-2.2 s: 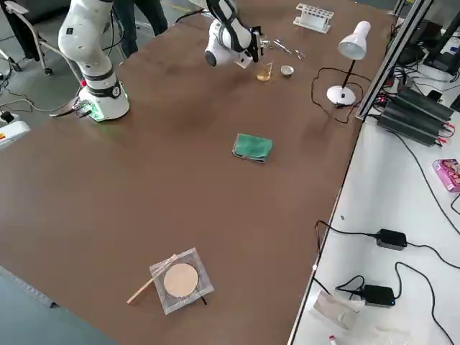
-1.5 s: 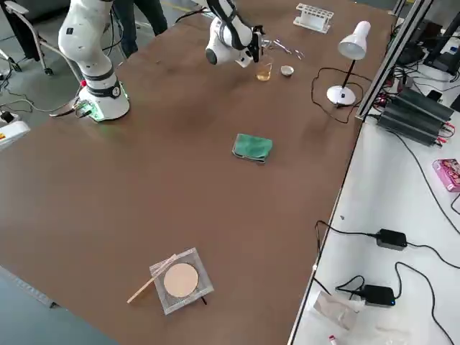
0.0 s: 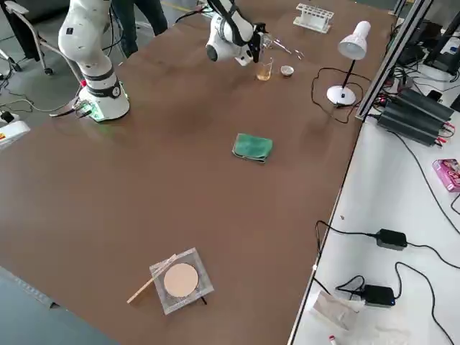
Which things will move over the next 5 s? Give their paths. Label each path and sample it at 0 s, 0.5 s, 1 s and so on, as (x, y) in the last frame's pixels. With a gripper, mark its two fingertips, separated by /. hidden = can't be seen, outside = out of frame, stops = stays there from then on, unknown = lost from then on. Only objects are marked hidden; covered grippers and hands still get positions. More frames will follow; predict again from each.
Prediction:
robot's left gripper: outside outside outside outside outside outside outside outside stops

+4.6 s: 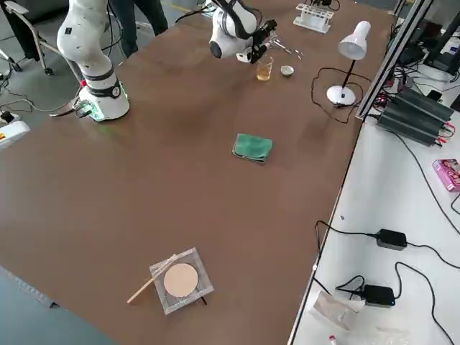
clear glass beaker: (267, 40) (268, 39) (268, 38) (270, 38) (271, 39) (268, 48) (257, 65) (236, 88) (215, 108) (206, 123) (198, 128)
robot's left gripper: (314, 1)/(318, 2) (313, 0)/(320, 2) outside outside outside outside outside outside outside outside outside
robot's right gripper: (271, 33)/(275, 28) (270, 32)/(275, 27) (269, 35)/(272, 28) (273, 34)/(274, 26) (276, 39)/(274, 30) (273, 56)/(269, 48) (261, 69)/(255, 62) (241, 90)/(234, 85) (222, 111)/(215, 106) (215, 123)/(208, 118) (207, 127)/(200, 123)

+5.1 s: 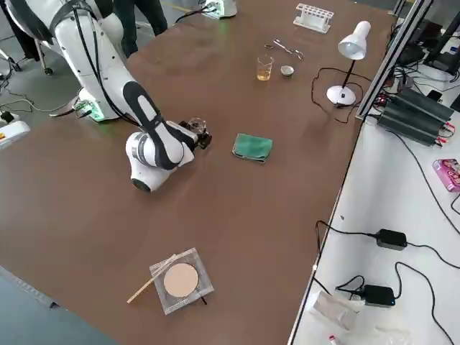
clear glass beaker: (197, 129) (196, 131) (195, 134) (194, 137) stops
robot's right gripper: (207, 128)/(199, 124) (205, 132)/(198, 128) (204, 134)/(197, 130) (204, 135)/(196, 131) (202, 135)/(194, 132) (201, 135)/(194, 132) (201, 135)/(194, 132) (202, 136)/(192, 131) (203, 137)/(192, 131) (206, 139)/(187, 130) (207, 138)/(188, 130)

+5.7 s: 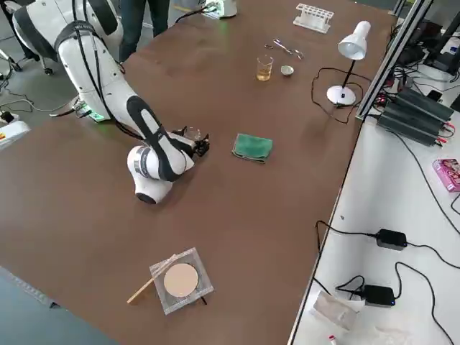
robot's right gripper: (207, 136)/(187, 129) (207, 135)/(187, 128) (205, 130)/(185, 122) (207, 119)/(185, 110) (223, 106)/(201, 93) (233, 102)/(215, 83) (237, 94)/(224, 71) (235, 88)/(231, 62) (229, 88)/(233, 65) (237, 70)/(243, 51) (229, 44)/(236, 27)

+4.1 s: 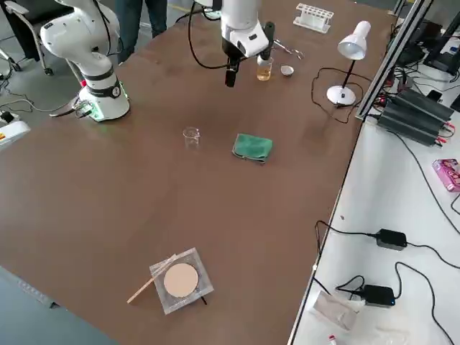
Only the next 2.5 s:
robot's right gripper: (231, 86)/(235, 63) (238, 64)/(244, 45) (226, 40)/(233, 23) (219, 43)/(229, 27) stops

